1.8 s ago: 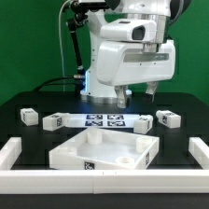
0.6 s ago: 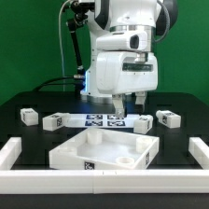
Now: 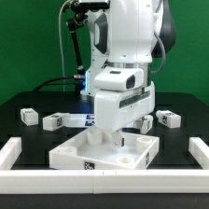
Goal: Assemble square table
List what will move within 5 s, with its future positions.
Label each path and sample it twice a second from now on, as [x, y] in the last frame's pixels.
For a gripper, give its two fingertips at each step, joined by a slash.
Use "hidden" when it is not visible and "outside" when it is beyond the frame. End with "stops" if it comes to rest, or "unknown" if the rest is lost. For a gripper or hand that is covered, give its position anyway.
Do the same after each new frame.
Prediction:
white square tabletop: [106, 150] [105, 150] [99, 149] [100, 149] [118, 153] [140, 153] [150, 155] [159, 155] stops
gripper: [120, 145]/[134, 137] [124, 146]/[133, 140] [128, 143]/[130, 142] [128, 143]/[130, 142] [139, 143]/[139, 142] [144, 143]/[144, 142] [154, 144]/[154, 143] [160, 145]/[159, 144] [162, 148]/[158, 142] [163, 151]/[156, 139] [163, 147]/[157, 135]

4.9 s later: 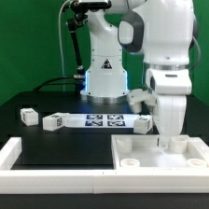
gripper: [163, 151]/[156, 138] [170, 123]/[169, 114] [175, 118]/[184, 111] [173, 114]/[193, 111] [169, 115]/[189, 112] [163, 113]/[182, 111] [170, 112]/[192, 111] [169, 114]/[190, 114] [164, 119]/[185, 118] [168, 119]/[182, 119] [170, 119]/[180, 119]

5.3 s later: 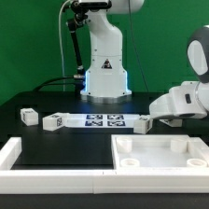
white table leg: [169, 118] [168, 96] [166, 89] [171, 78] [175, 78] [191, 93] [199, 93] [197, 112] [198, 123] [200, 133] [200, 139]
gripper: [170, 119]/[180, 119] [168, 96]/[179, 97] [163, 90]/[174, 90] [162, 65]/[176, 65] [165, 65]/[180, 65] [189, 77]/[206, 76] [190, 81]/[206, 79] [188, 99]/[205, 97] [188, 108]/[205, 106] [193, 123]/outside [192, 125]/[207, 123]

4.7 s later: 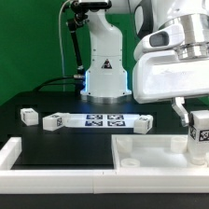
white table leg: [201, 137] [200, 140] [199, 143] [198, 145] [198, 145] [198, 145] [198, 145] [198, 145] [198, 145] [198, 145] [199, 146]
gripper: [193, 124]/outside [192, 127]/[207, 125] [192, 128]/[207, 126] [182, 129]/outside [182, 129]/outside [181, 129]/outside [174, 131]/outside [191, 134]/outside [193, 134]/outside [188, 134]/[206, 137] [192, 133]/[201, 138]

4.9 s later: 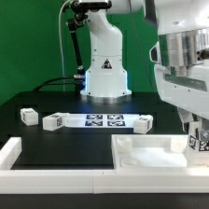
gripper: [192, 133]/[202, 138] [189, 131]/[207, 139] [180, 134]/outside [177, 138]/outside [188, 136]/[207, 135] [187, 136]/[204, 137] [193, 135]/[201, 139] [191, 132]/[207, 140] [185, 131]/outside [189, 137]/outside [195, 137]/outside

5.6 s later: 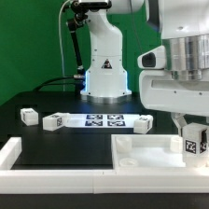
gripper: [189, 138]/[206, 140] [193, 137]/[202, 142] [185, 137]/outside [179, 139]/outside [181, 140]/outside [189, 139]/outside [189, 138]/[206, 141] [195, 137]/[203, 143] [201, 136]/[202, 143] [201, 134]/[203, 146] [205, 114]/outside

